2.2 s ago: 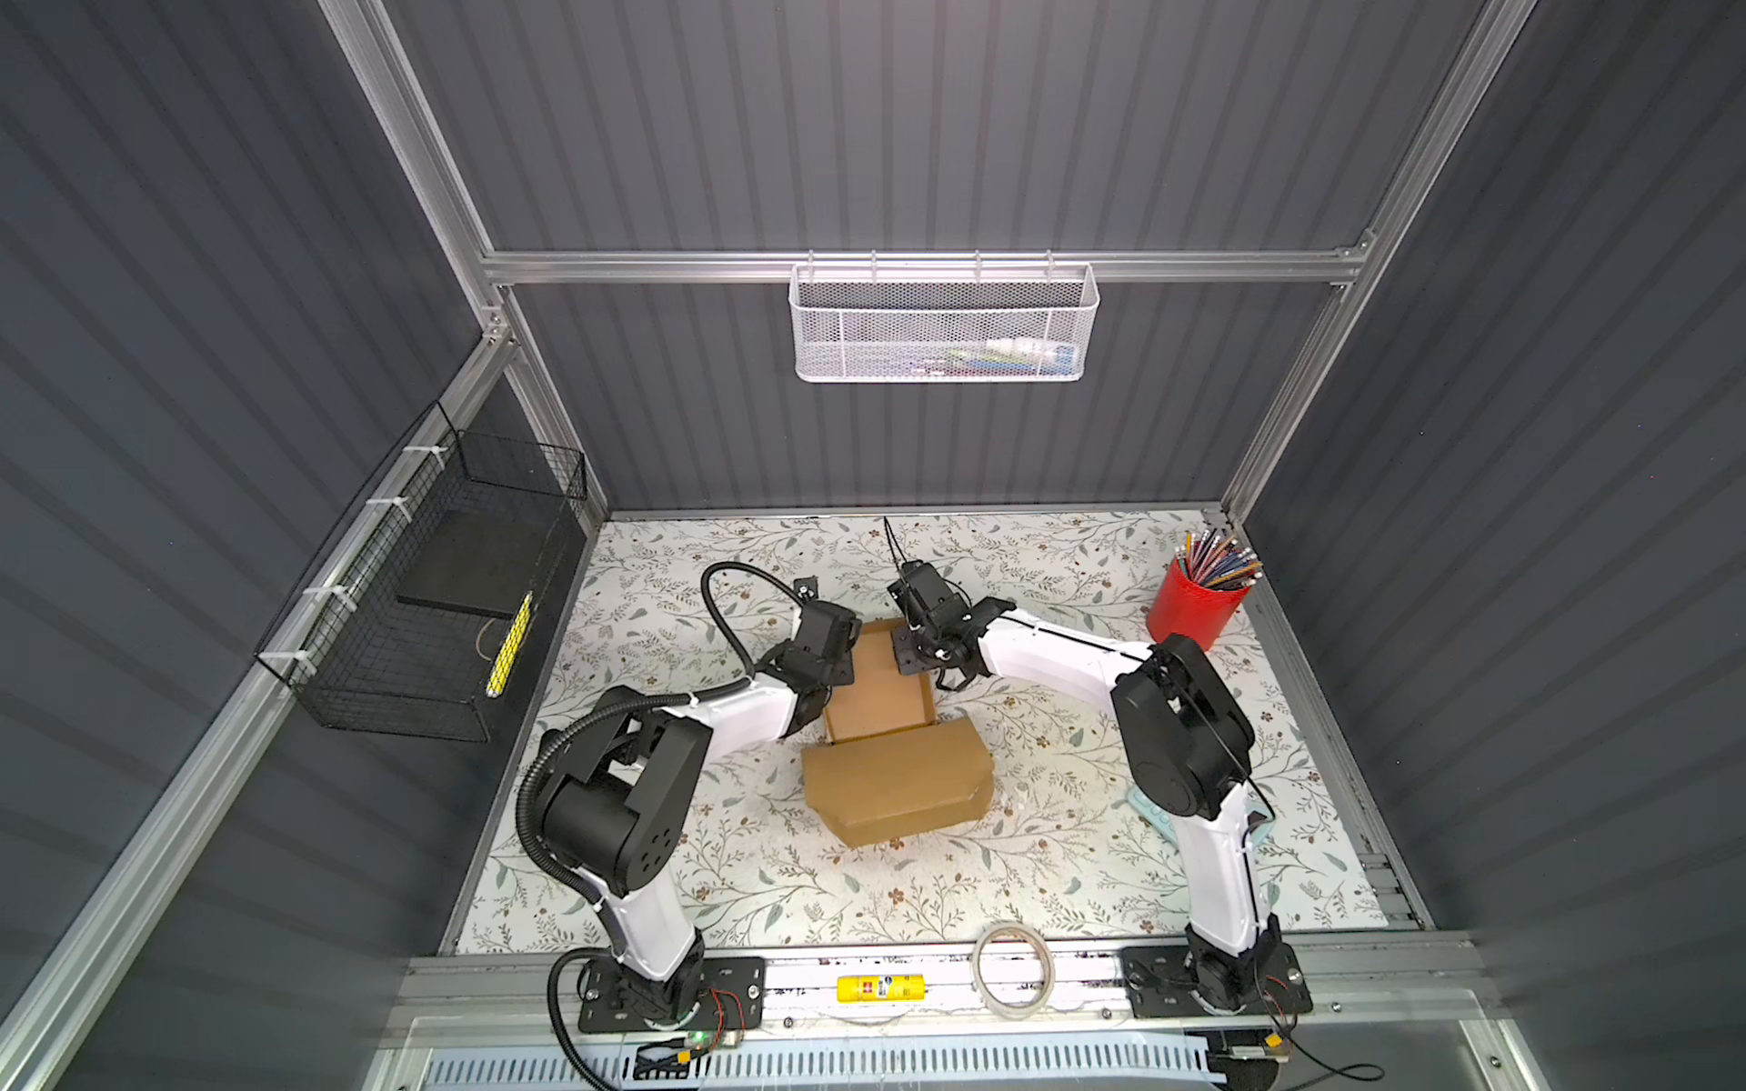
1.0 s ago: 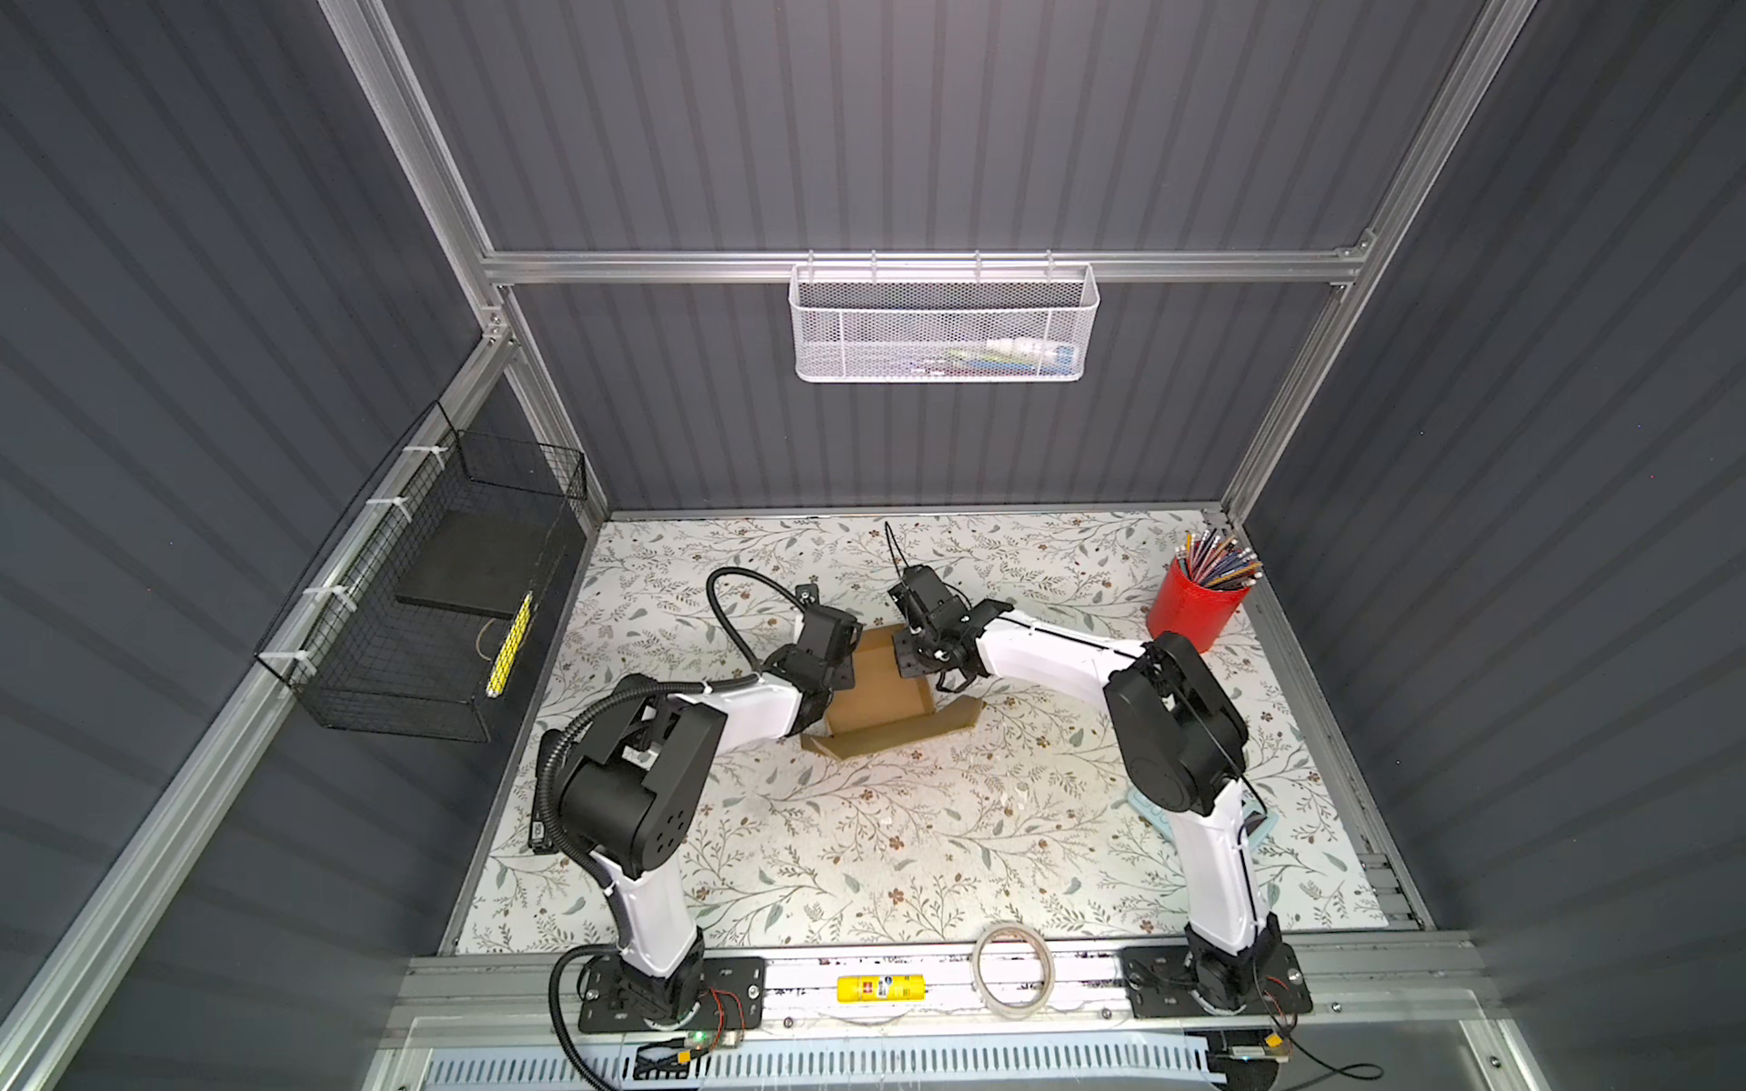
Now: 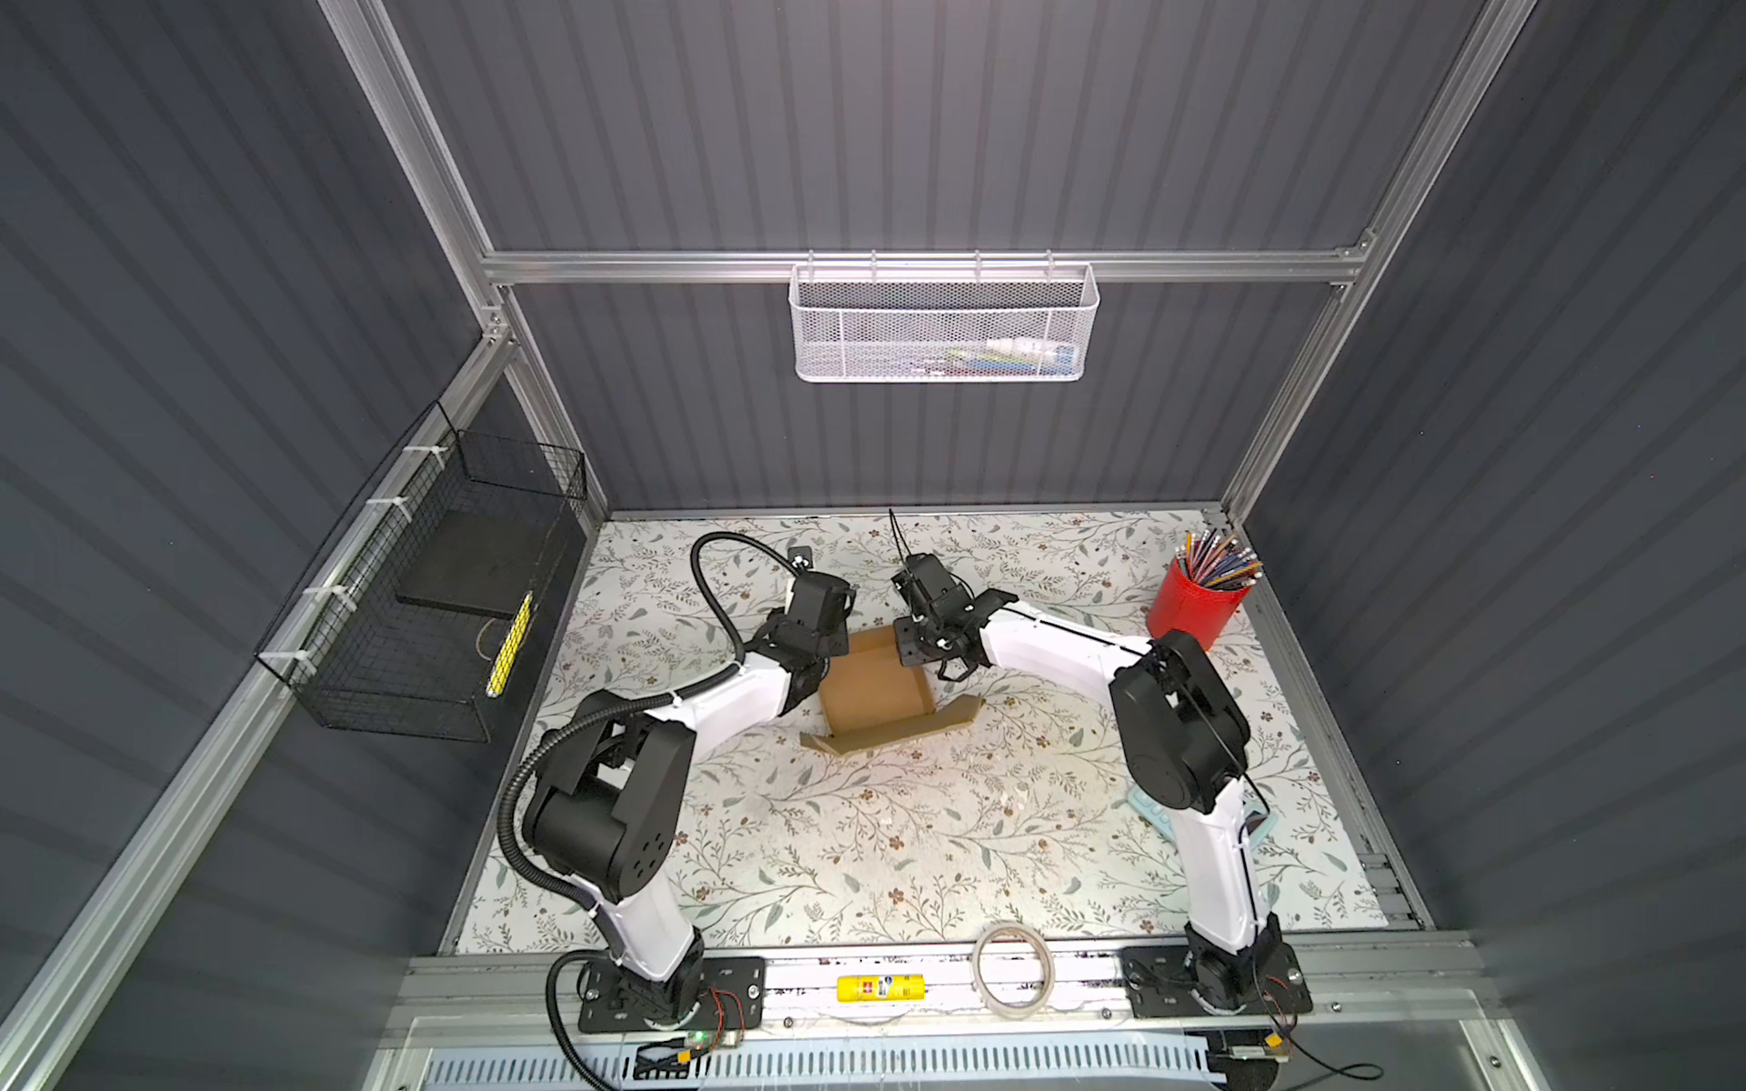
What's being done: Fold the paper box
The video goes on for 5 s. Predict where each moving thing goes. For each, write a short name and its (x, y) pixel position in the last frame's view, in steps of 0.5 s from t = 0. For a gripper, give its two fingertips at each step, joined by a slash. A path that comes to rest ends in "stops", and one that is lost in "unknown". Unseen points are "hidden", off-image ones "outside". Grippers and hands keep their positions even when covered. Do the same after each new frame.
robot's left gripper: (793, 615)/(825, 611) (773, 590)/(807, 586) (753, 586)/(789, 582) (758, 657)/(796, 653) (754, 743)/(789, 734) (756, 797)/(791, 788) (791, 809)/(823, 797) (825, 791)/(856, 779) (817, 768)/(849, 755) (803, 734)/(838, 720) (798, 696)/(832, 682)
robot's right gripper: (903, 639)/(930, 633) (906, 631)/(935, 625) (916, 594)/(946, 588) (932, 577)/(962, 568) (946, 602)/(970, 593) (945, 619)/(965, 610) (940, 635)/(958, 626) (935, 647)/(952, 638) (927, 672)/(941, 663) (925, 691)/(937, 682) (919, 694)/(930, 686)

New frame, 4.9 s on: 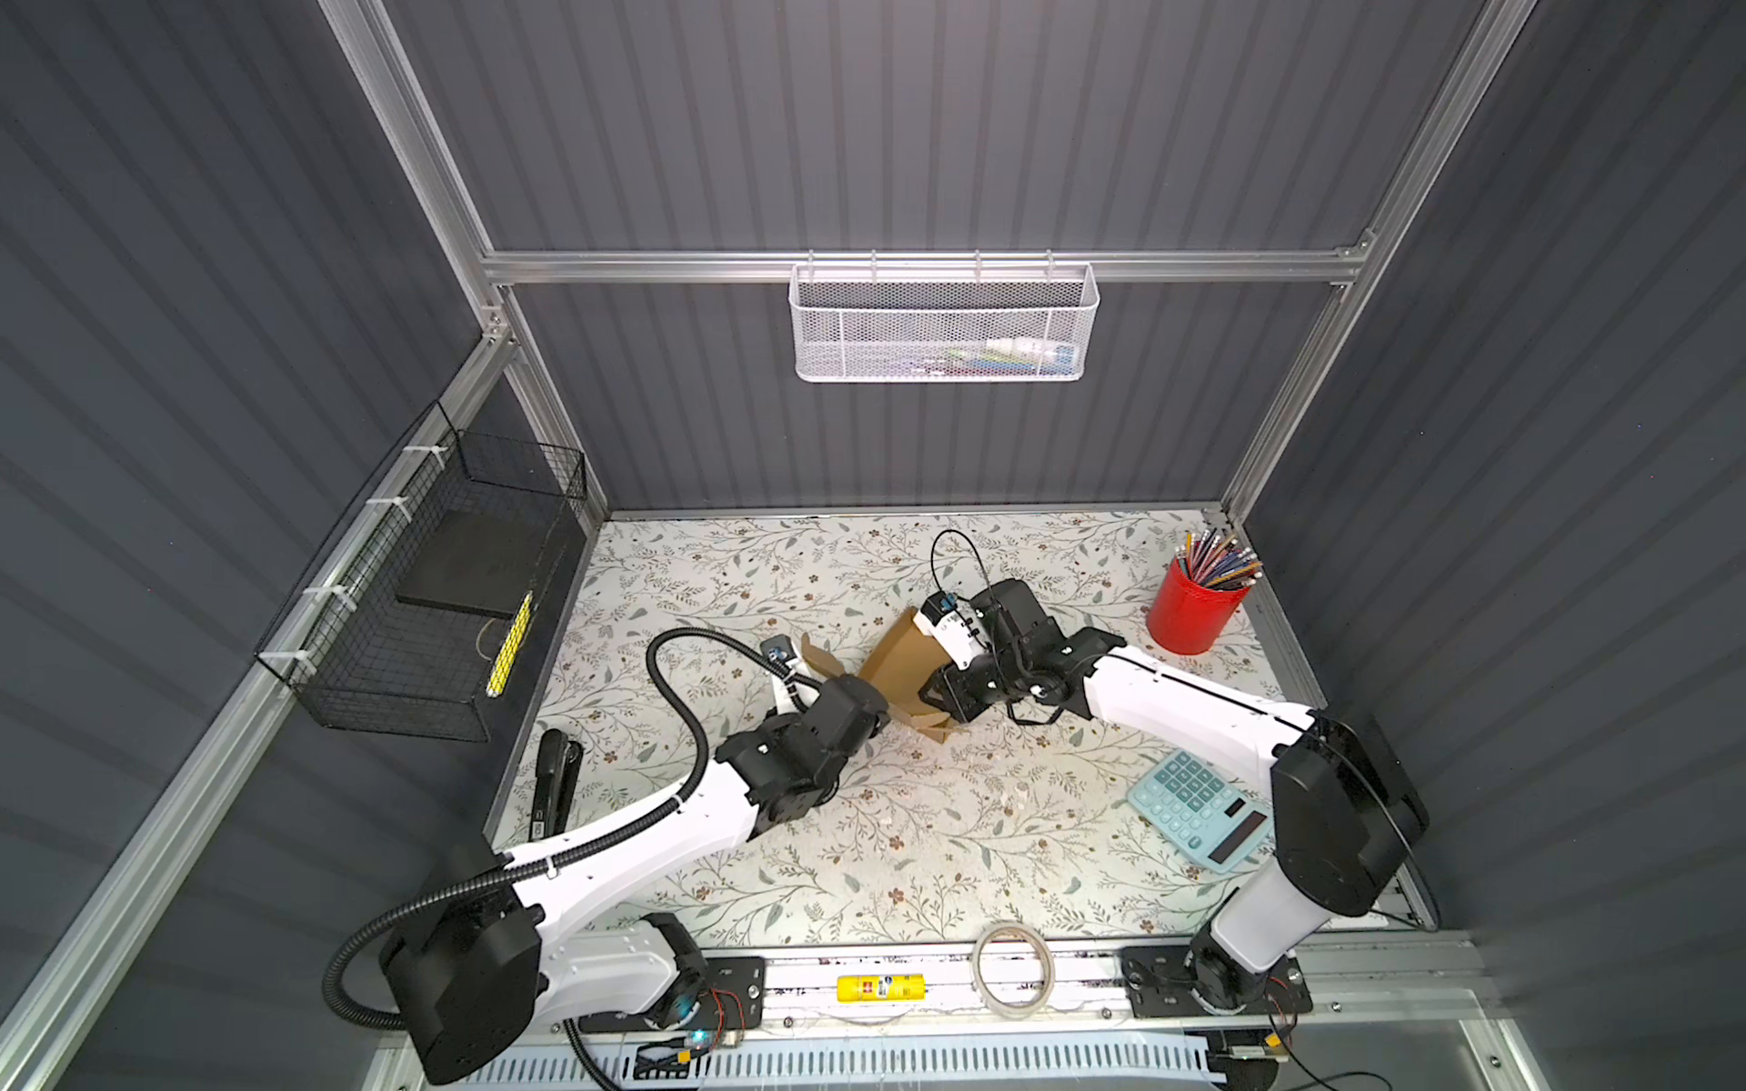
brown cardboard box: (892, 676) (898, 674) (906, 666) (912, 660) stops
robot's left gripper: (799, 702)/(832, 689) (806, 669)/(839, 656) (812, 647)/(843, 635) (816, 637)/(846, 624) (825, 615)/(853, 603) (838, 604)/(864, 594) (851, 597)/(875, 587) (856, 581)/(877, 573) (874, 573)/(894, 566) (869, 576)/(893, 571) (857, 550)/(884, 548)
robot's right gripper: (920, 693)/(931, 685) (918, 696)/(928, 688) (916, 703)/(925, 696) (905, 709)/(915, 704) (893, 706)/(902, 701) (893, 706)/(902, 702) (890, 692)/(900, 689) (879, 686)/(889, 683) (865, 670)/(875, 667) (875, 673)/(885, 670) (903, 691)/(915, 687)

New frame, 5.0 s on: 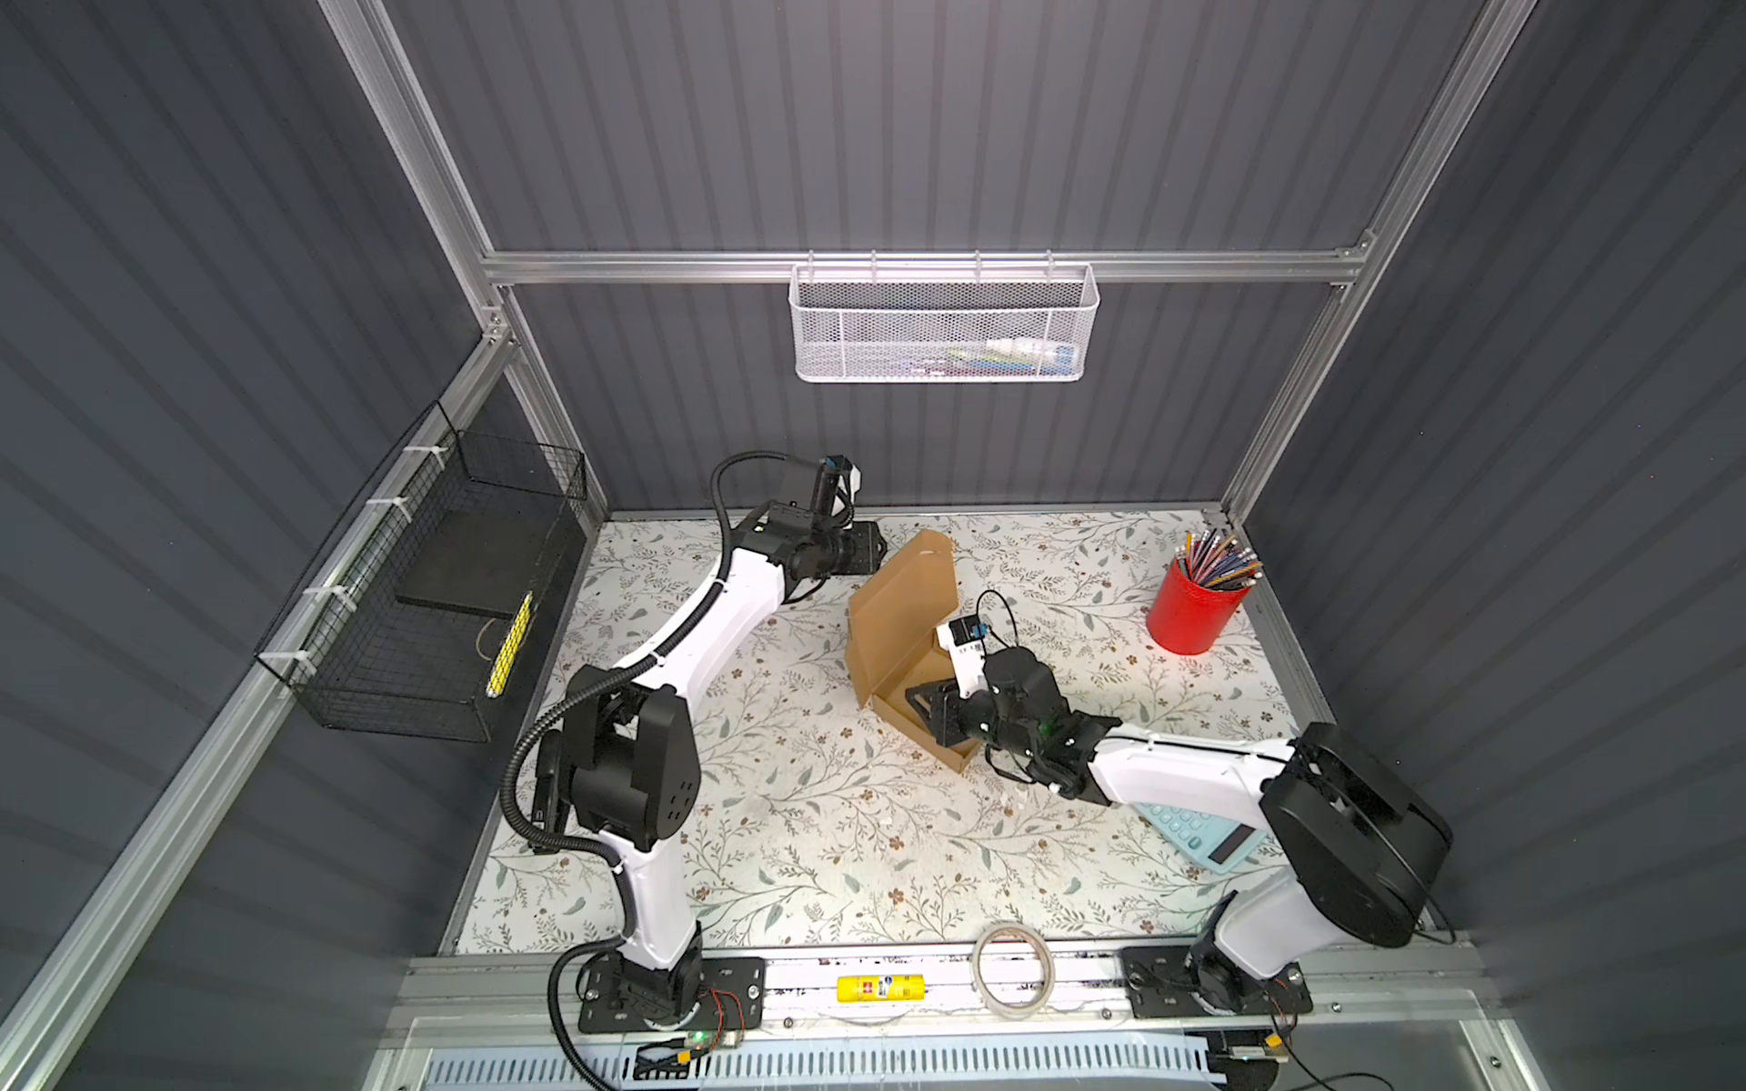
robot's left gripper: (857, 547)/(884, 546) (858, 539)/(885, 541) (863, 546)/(890, 549) (866, 541)/(893, 545) (869, 540)/(896, 544) (836, 534)/(870, 543) (825, 553)/(856, 563) (843, 572)/(866, 580) (868, 579)/(872, 581) (889, 584)/(890, 584) (896, 584)/(896, 584)
robot's right gripper: (905, 691)/(916, 687) (911, 696)/(923, 691) (918, 697)/(930, 693) (921, 699)/(933, 695) (921, 699)/(933, 696) (935, 704)/(947, 701) (948, 697)/(961, 694) (954, 698)/(966, 695) (963, 687)/(979, 683) (980, 636)/(1006, 629) (993, 617)/(1021, 603)

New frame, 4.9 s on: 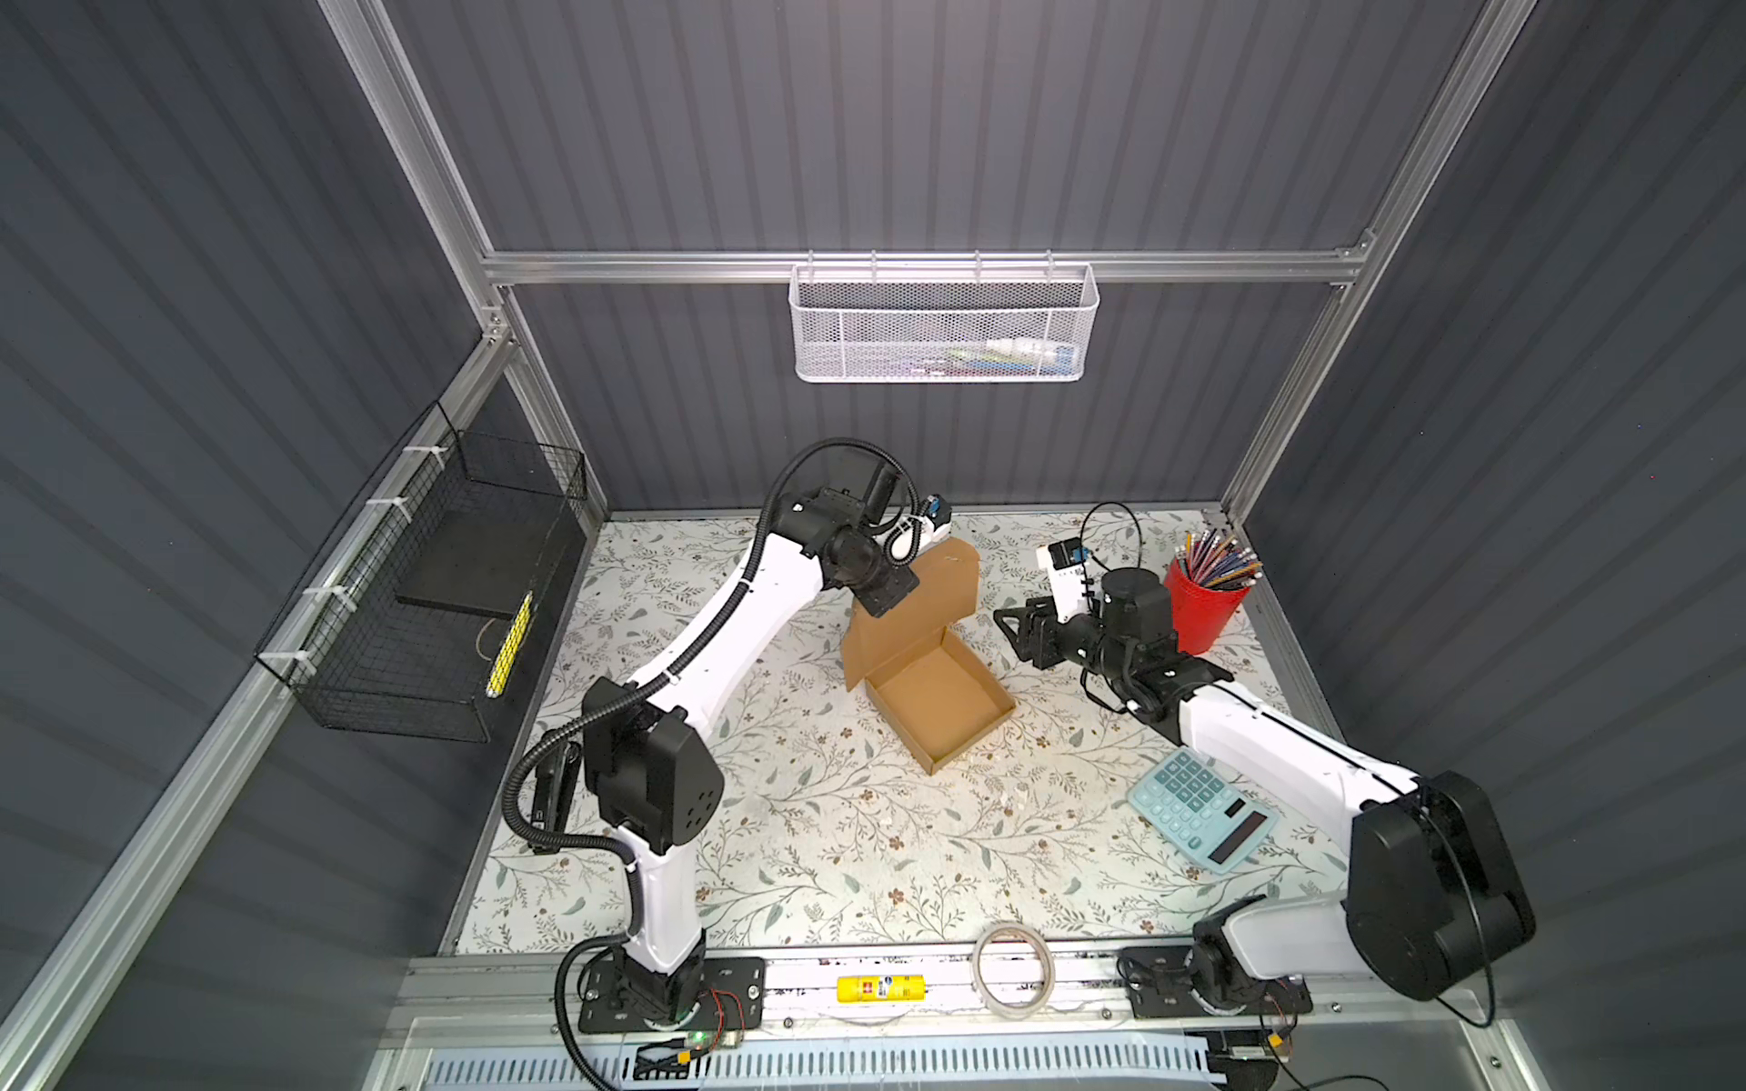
robot's left gripper: (897, 584)/(897, 585) (896, 593)/(896, 594) (902, 602)/(903, 603) (908, 600)/(908, 601) (913, 592)/(914, 593) (915, 592)/(916, 593) (907, 577)/(920, 597) (874, 542)/(899, 568) (793, 557)/(829, 572) (796, 617)/(829, 626) (811, 608)/(841, 615)
robot's right gripper: (996, 614)/(1025, 602) (982, 615)/(1009, 594) (974, 605)/(1000, 581) (968, 601)/(988, 581) (965, 604)/(977, 592) (971, 599)/(977, 594) (978, 597)/(980, 596) (976, 605)/(977, 604) stops

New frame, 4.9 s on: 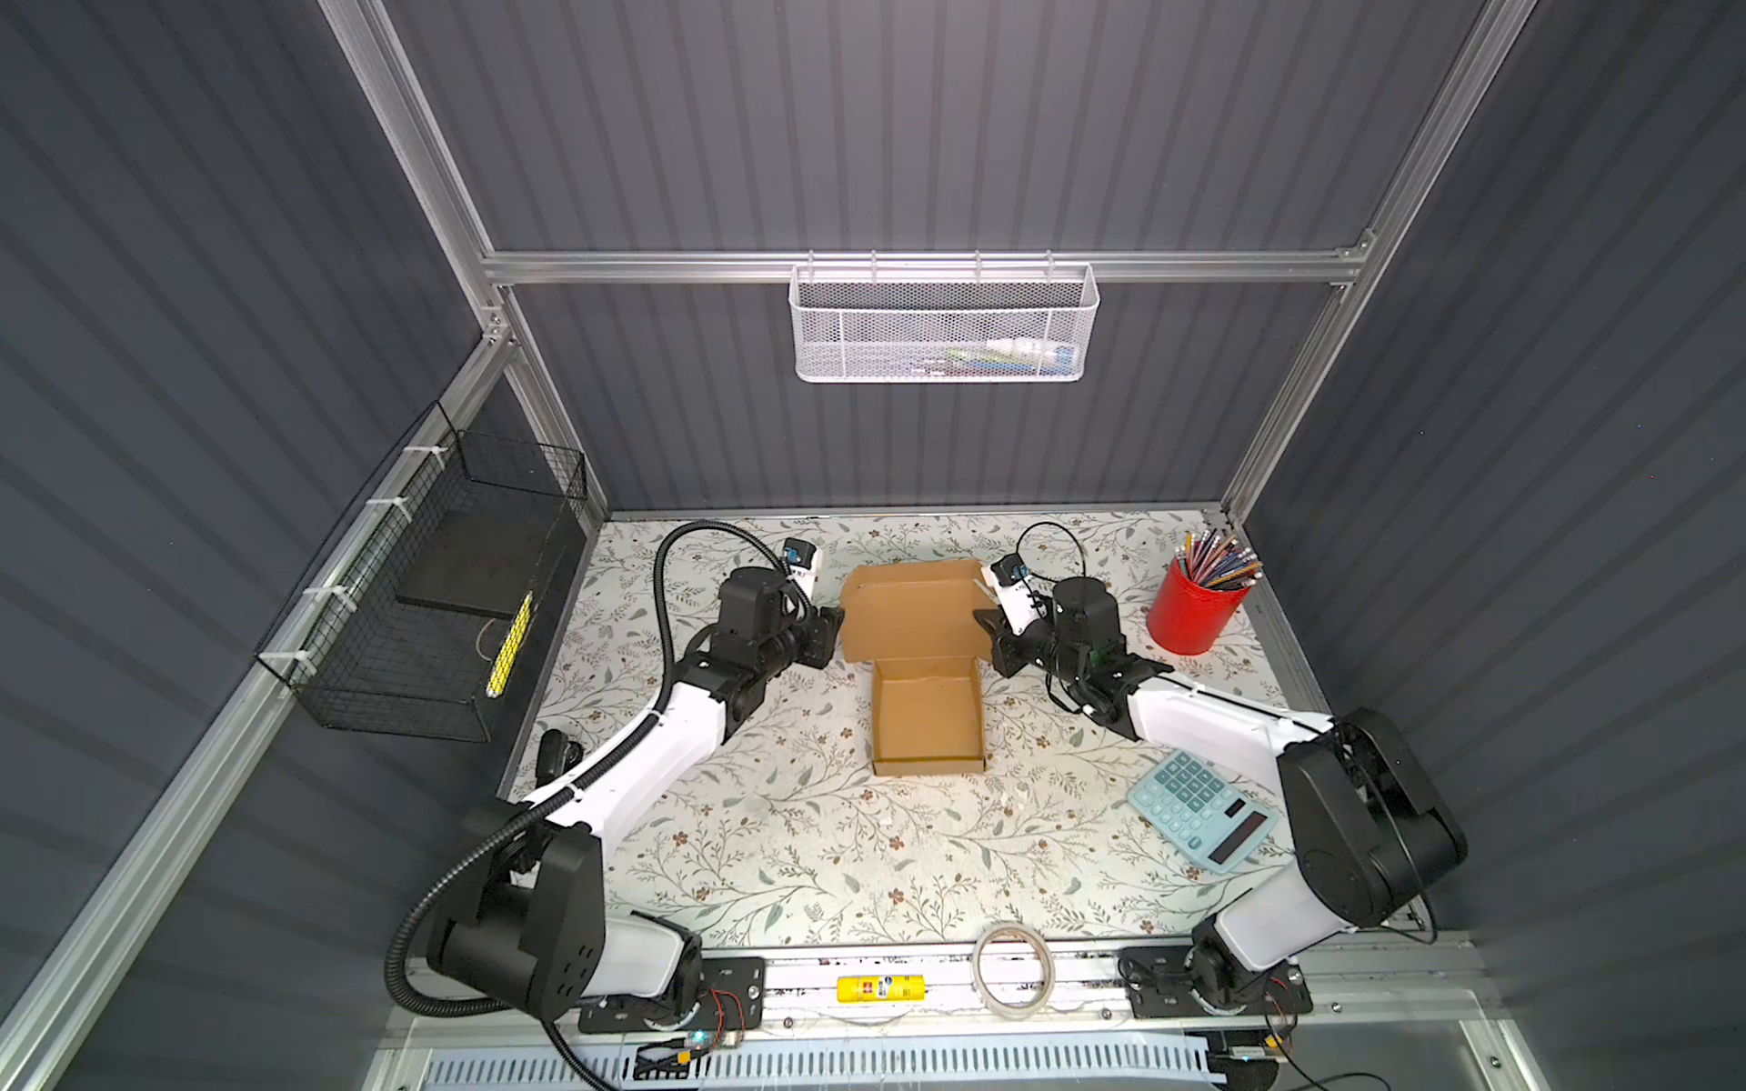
robot's left gripper: (809, 605)/(840, 613) (829, 612)/(854, 618) (846, 616)/(860, 619) stops

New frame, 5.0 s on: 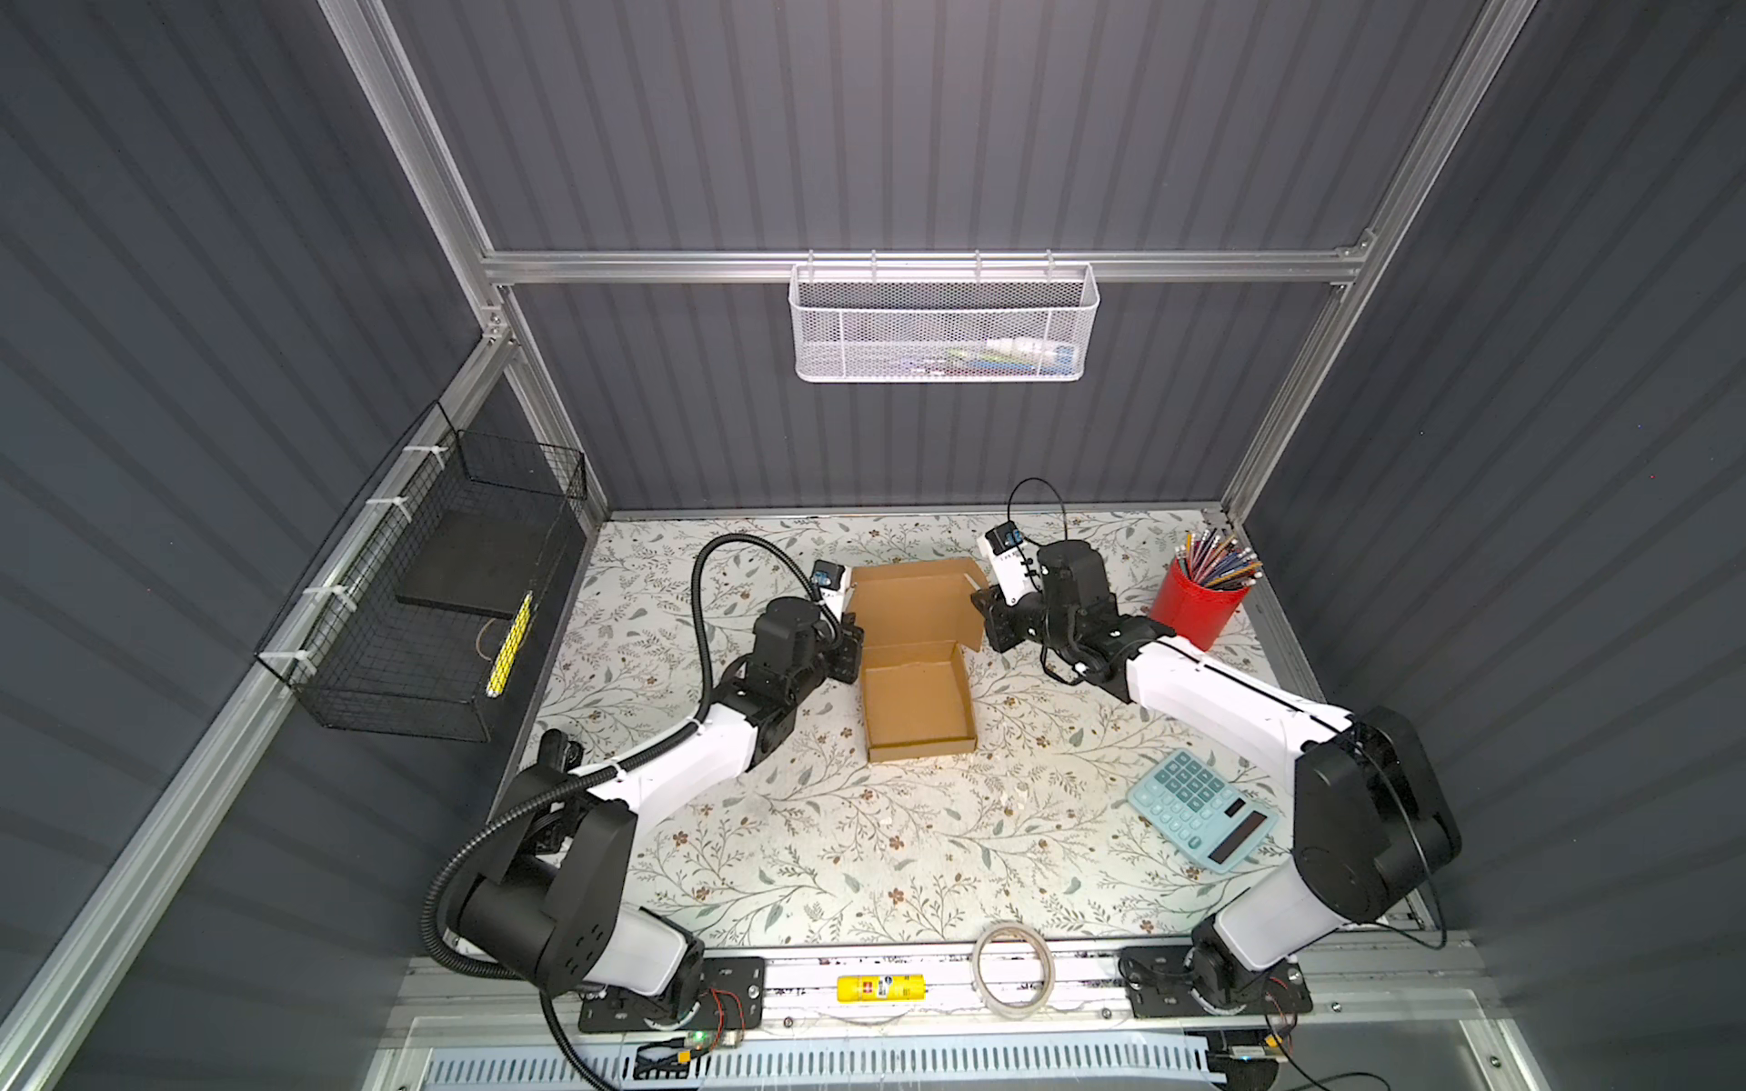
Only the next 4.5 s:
brown cardboard box: (917, 655) (915, 656) (914, 657) (912, 658) (901, 663) (896, 667) (898, 673) (897, 680) stops
robot's right gripper: (972, 597)/(977, 594) (973, 596)/(974, 595) (973, 598)/(973, 597) (968, 600)/(969, 599) (955, 606)/(957, 605) (950, 612)/(952, 611) (947, 620)/(950, 619) (946, 629)/(949, 629) (943, 644)/(945, 643) (945, 652)/(948, 651)

